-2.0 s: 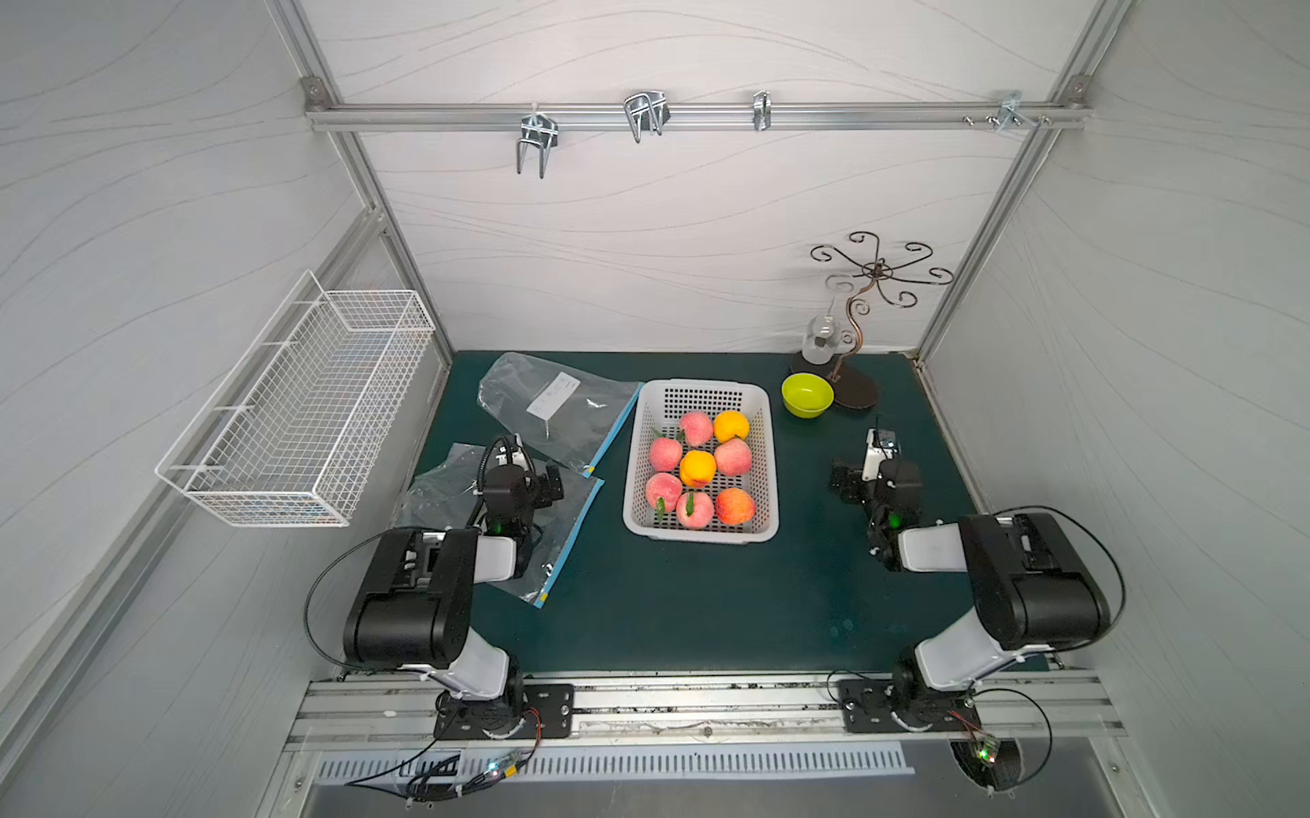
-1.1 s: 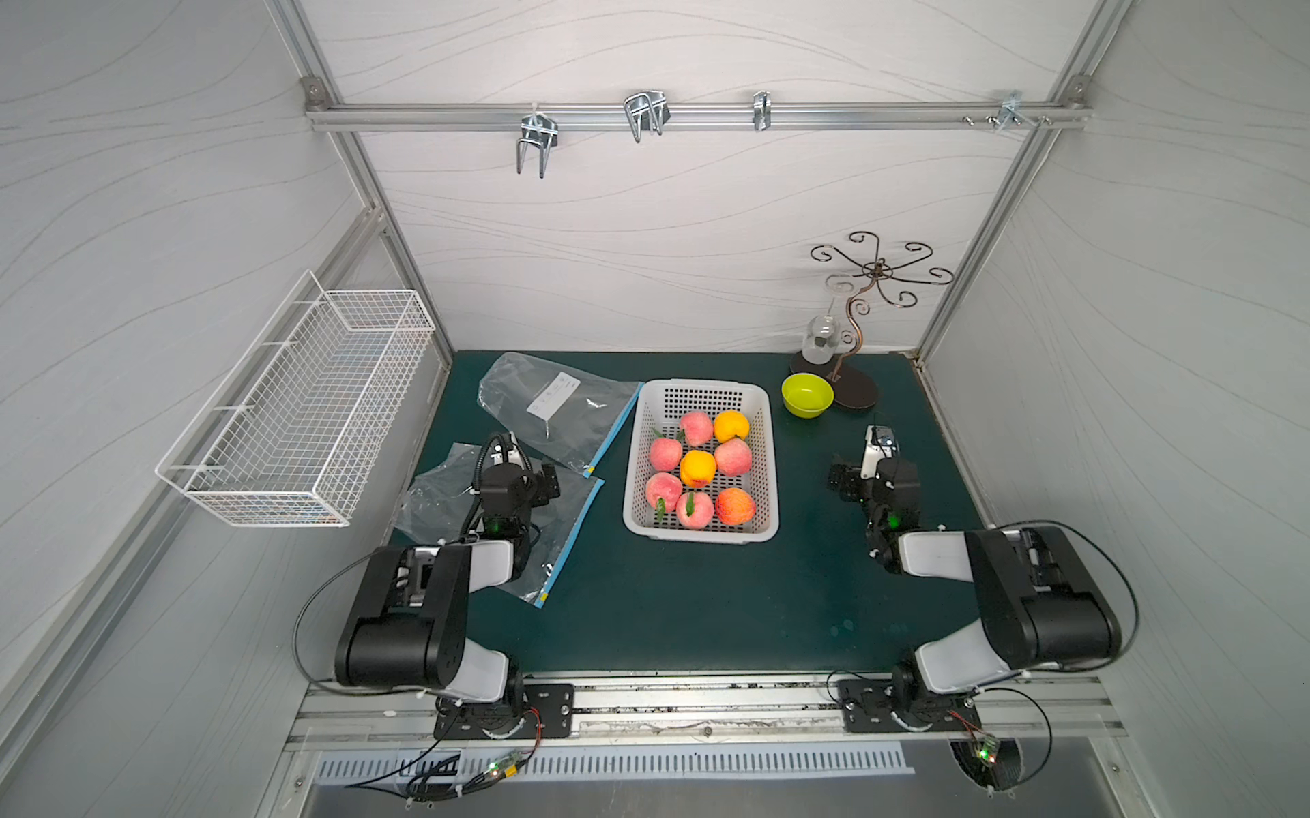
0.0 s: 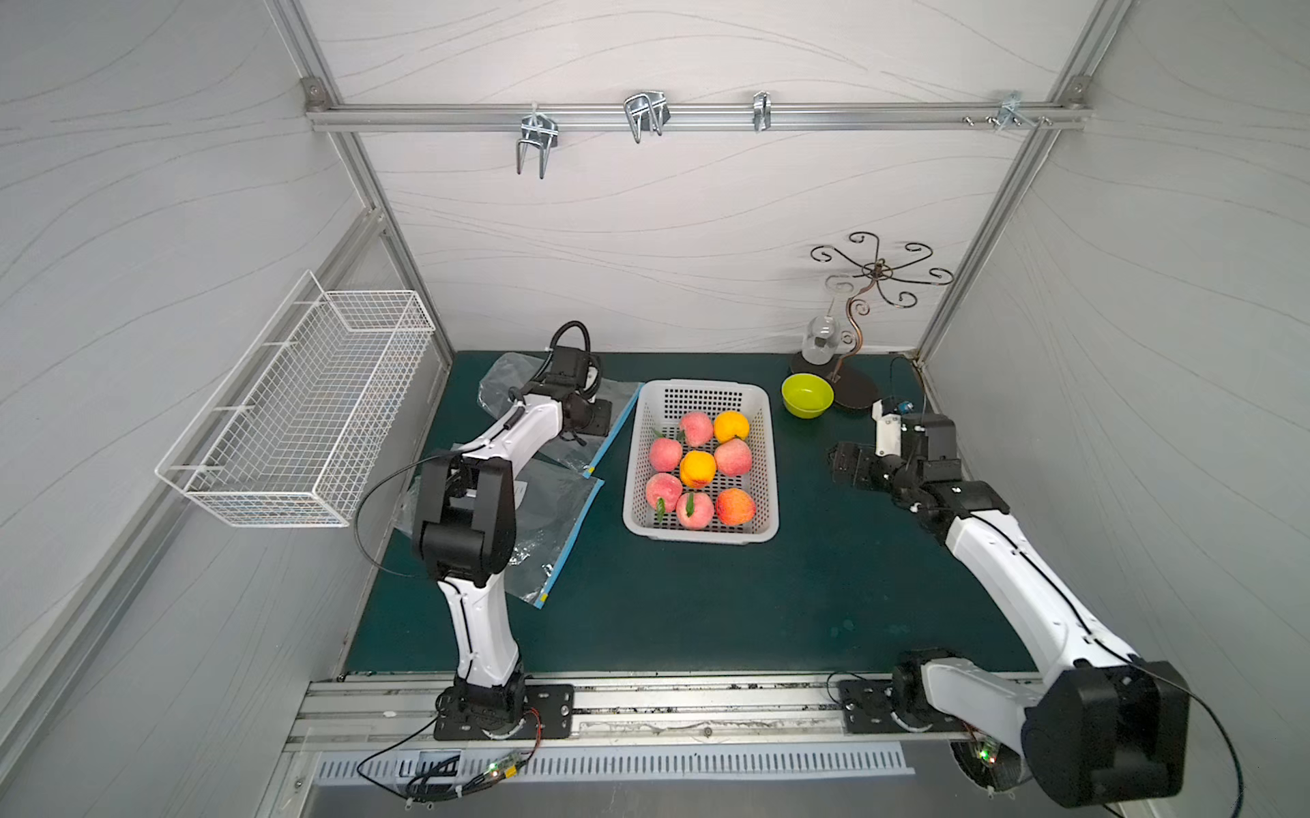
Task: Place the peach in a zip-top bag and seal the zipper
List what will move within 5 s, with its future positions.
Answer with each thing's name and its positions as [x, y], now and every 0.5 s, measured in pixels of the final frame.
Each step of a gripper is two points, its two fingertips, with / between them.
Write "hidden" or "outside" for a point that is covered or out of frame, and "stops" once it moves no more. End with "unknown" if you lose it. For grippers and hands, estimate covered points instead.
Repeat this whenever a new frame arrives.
clear zip-top bag with blue zipper: [559, 405] [559, 405] [559, 405] [555, 405] [553, 405] [549, 400] [559, 412] [579, 431] [587, 436] [598, 413] [606, 452]
robot's left gripper: [586, 417]/[612, 421] [602, 416]/[624, 421] [605, 418]/[624, 424] [611, 423]/[619, 426] [611, 422]/[611, 422] [586, 377]/[586, 377] [600, 402]/[600, 402] [615, 427]/[615, 427] [610, 421]/[611, 421] [573, 363]/[573, 363] [571, 425]/[572, 425]
robot's right gripper: [828, 454]/[875, 460] [828, 457]/[875, 464] [827, 458]/[874, 465] [826, 457]/[873, 464] [819, 460]/[864, 466] [773, 451]/[810, 452] [673, 435]/[700, 430] [627, 414]/[652, 413] [626, 414]/[642, 414] [656, 406]/[659, 405] [652, 443]/[653, 443]

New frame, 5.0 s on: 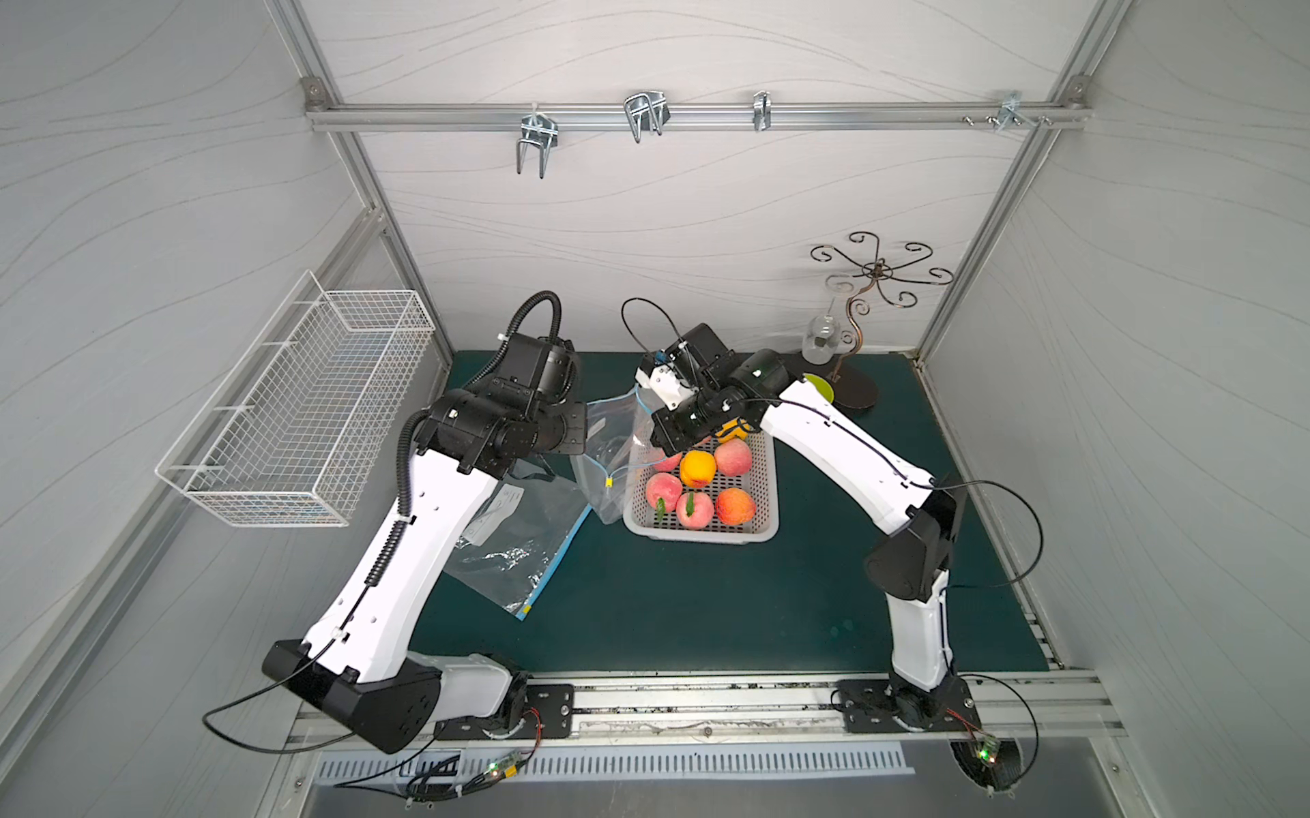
yellow peach: [698, 468] [698, 468] [698, 468] [698, 469] [697, 470] [696, 470] [697, 464] [693, 427] [656, 425] [625, 424] [612, 440]
robot's left gripper: [571, 425]/[572, 425] [583, 432]/[584, 432] [596, 430]/[596, 430] [596, 430]/[597, 430] [596, 430]/[597, 430] [596, 430]/[597, 430] [596, 430]/[596, 430] [597, 430]/[598, 430] [600, 428]/[600, 428] [601, 427]/[601, 427] [590, 418]/[590, 418]
robot's right gripper: [652, 443]/[653, 443] [659, 457]/[663, 455] [664, 427]/[678, 425] [689, 419]/[709, 417] [696, 458]/[725, 454] [688, 465]/[718, 466] [692, 462]/[714, 464] [705, 390]/[721, 395] [643, 405]/[654, 405] [625, 425]/[643, 422] [626, 430]/[657, 419]

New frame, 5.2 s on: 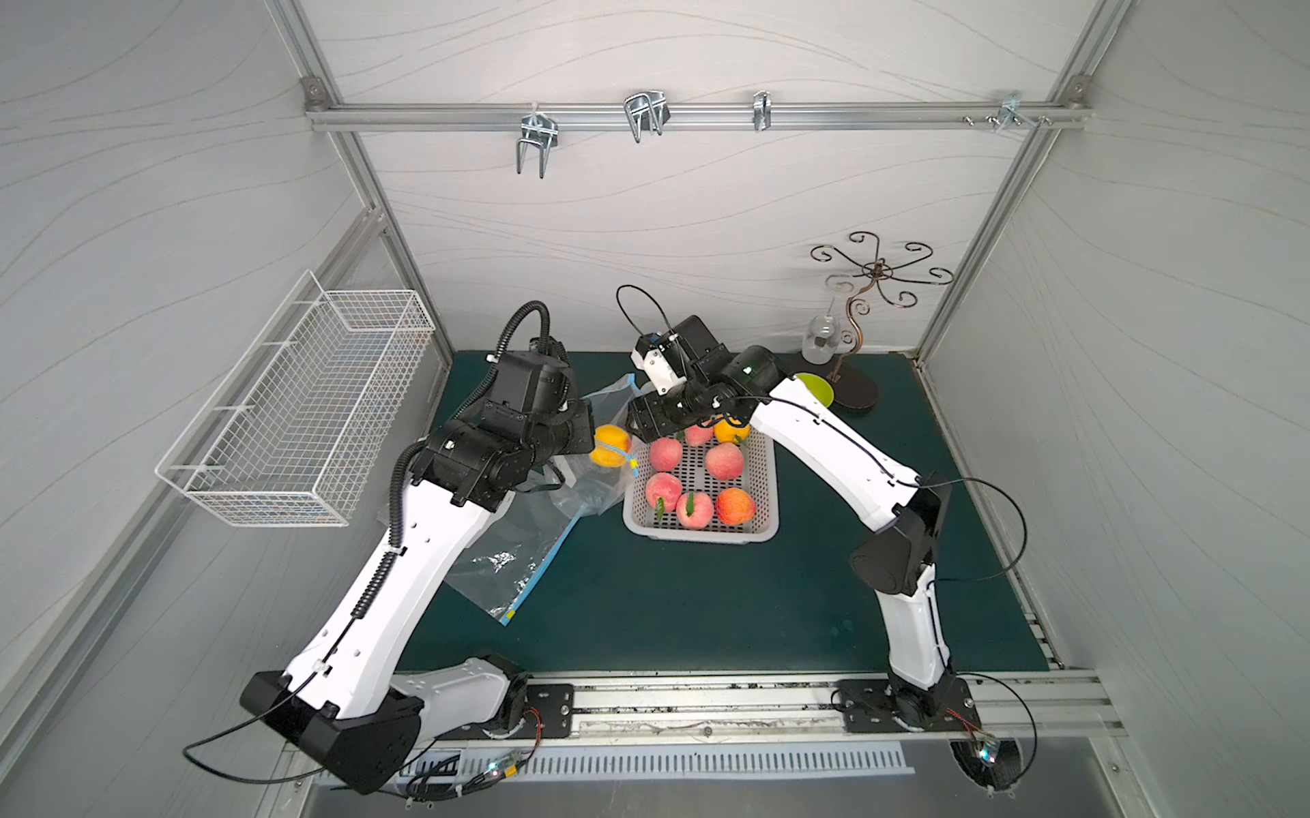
pink peach: [723, 462] [723, 462] [723, 462] [723, 461] [722, 455] [703, 416] [657, 391] [625, 405] [625, 414] [592, 440] [574, 448]
robot's right gripper: [629, 426]/[663, 413] [677, 401]/[709, 395] [708, 436]/[739, 432] [710, 455]/[742, 451] [709, 456]/[737, 452] [706, 394]/[728, 400] [656, 383]/[666, 387] [628, 402]/[645, 404] [618, 412]/[644, 407] [621, 402]/[658, 391] [688, 382]/[723, 379]

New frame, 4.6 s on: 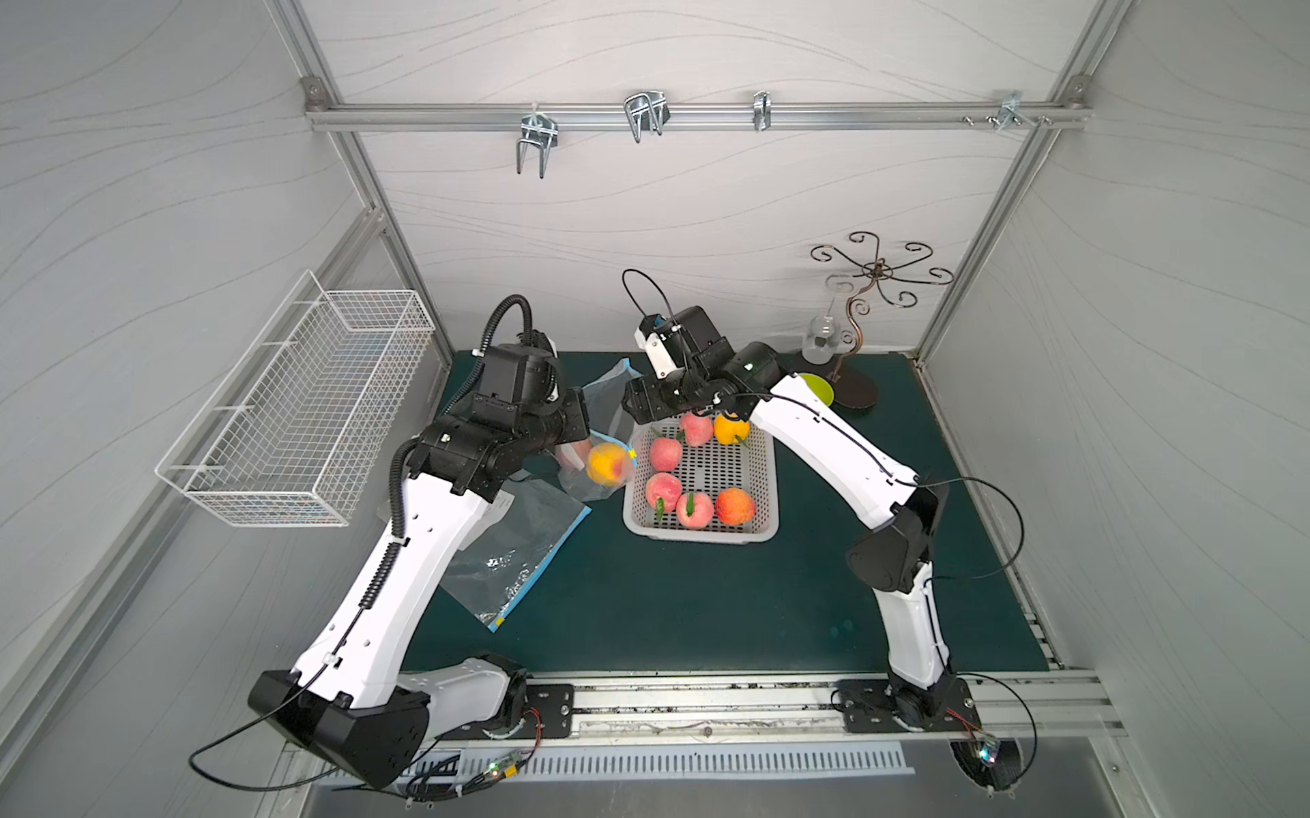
pink peach: [694, 509] [694, 509] [694, 509] [695, 511] [699, 512] [700, 492] [671, 447] [624, 395] [607, 401] [593, 439] [587, 454]
robot's right gripper: [626, 402]/[663, 391] [705, 388]/[739, 387] [694, 488]/[722, 478] [684, 520]/[712, 504] [684, 512]/[710, 495] [684, 508]/[708, 493] [683, 406]/[703, 403] [618, 377]/[634, 375] [606, 387]/[636, 381] [621, 376]/[654, 369] [702, 419]/[736, 411]

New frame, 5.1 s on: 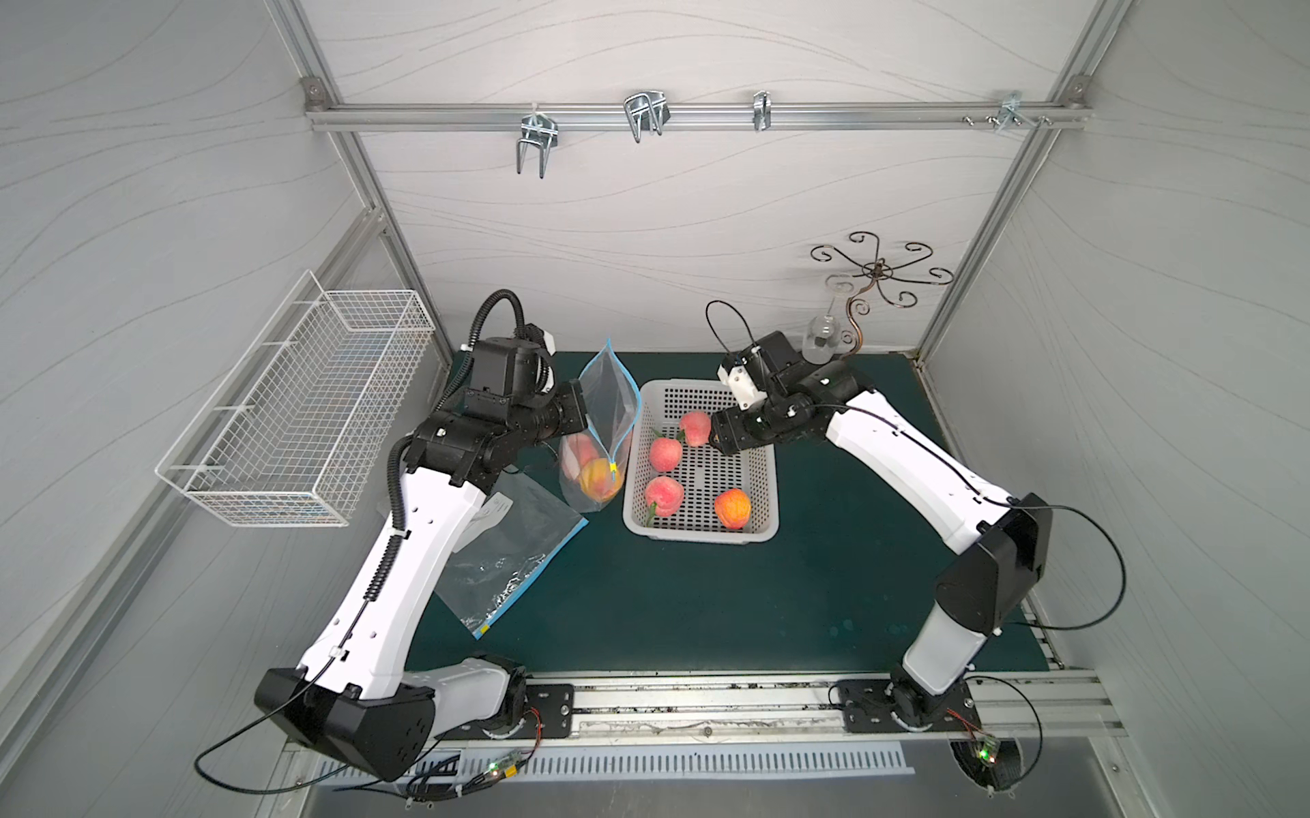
orange peach: [733, 509] [733, 510] [733, 507] [710, 479] [649, 414] [616, 388] [600, 440] [589, 432] stops
robot's right gripper: [710, 442]/[745, 433] [719, 500]/[753, 484] [722, 512]/[751, 499] [711, 464]/[736, 459] [654, 380]/[670, 377] [606, 386]/[631, 382] [607, 379]/[638, 372] [655, 432]/[679, 412] [621, 475]/[638, 456] [618, 448]/[623, 444] [621, 437]/[622, 436]

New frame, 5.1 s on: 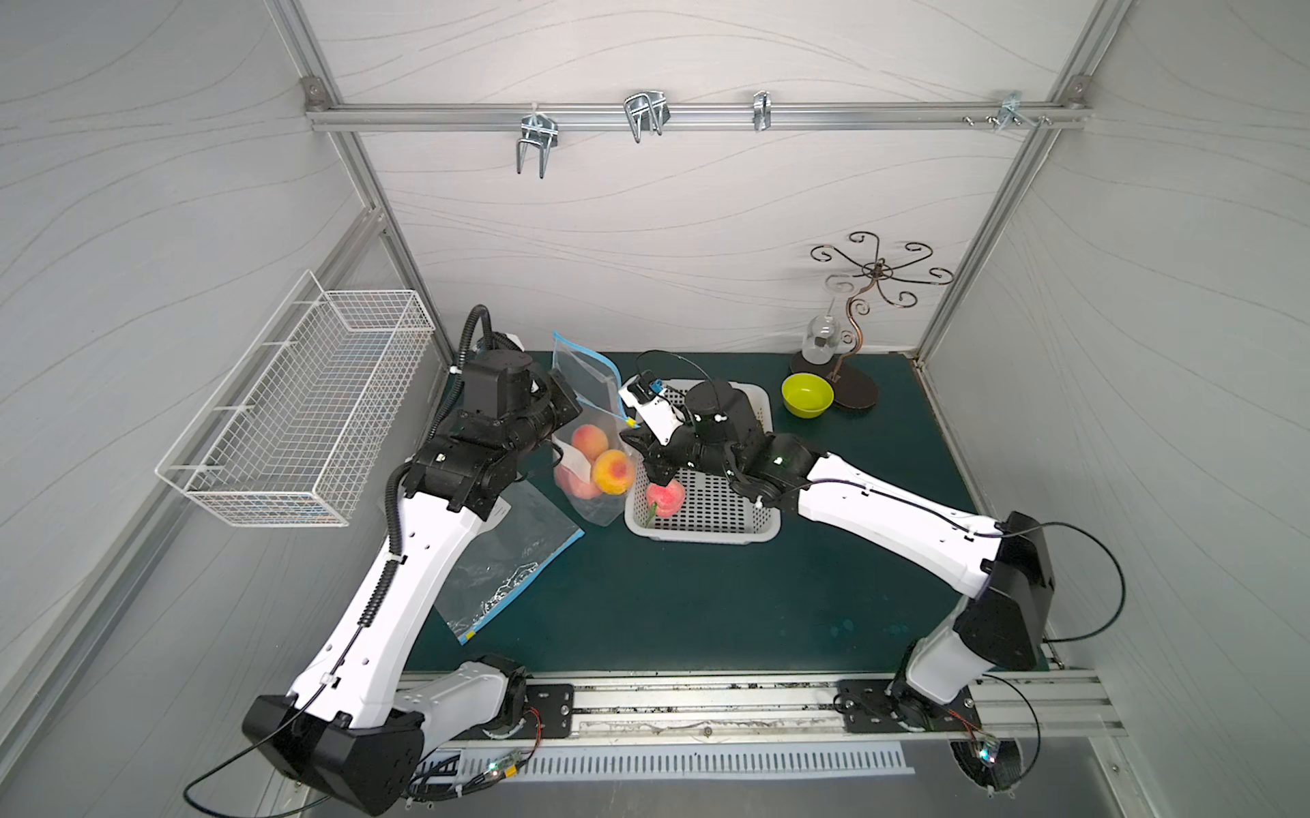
clear zip-top bag with blue zipper: [592, 436] [632, 480] [672, 525] [695, 554] [694, 558] [694, 558] [694, 558] [700, 543] [707, 529] stops
yellow peach: [612, 472] [661, 505] [710, 537] [738, 557] [737, 558] [736, 556] [735, 555] [743, 543] [752, 531] [759, 524] [763, 521]
pink peach: [579, 479] [623, 527] [667, 574] [693, 603] [692, 603] [692, 603] [692, 603] [694, 593] [697, 584] stops
pink peach: [577, 466] [632, 515] [687, 564] [720, 594] [718, 595] [718, 594] [718, 593] [723, 580] [729, 568] [736, 563] [741, 562]
orange peach: [587, 442] [617, 489] [647, 536] [665, 564] [663, 564] [663, 563] [663, 563] [666, 555] [669, 549] stops
robot's left gripper: [570, 386]/[570, 386] [542, 361]/[566, 358] [611, 399]/[632, 416] [688, 460]/[698, 505] [721, 481]/[724, 511] [734, 488]/[736, 505] [733, 493]/[733, 495] [709, 471]/[710, 473] [678, 461]/[678, 462] [644, 452]/[645, 454] [629, 454]/[630, 456]
robot's right gripper: [621, 436]/[622, 435] [659, 433]/[659, 432] [724, 495]/[724, 494] [727, 517]/[727, 516] [722, 518]/[722, 517] [718, 518]/[718, 517] [723, 505]/[723, 504] [745, 491]/[745, 490] [778, 470]/[778, 469] [794, 457]/[794, 457] [798, 455]/[798, 454]

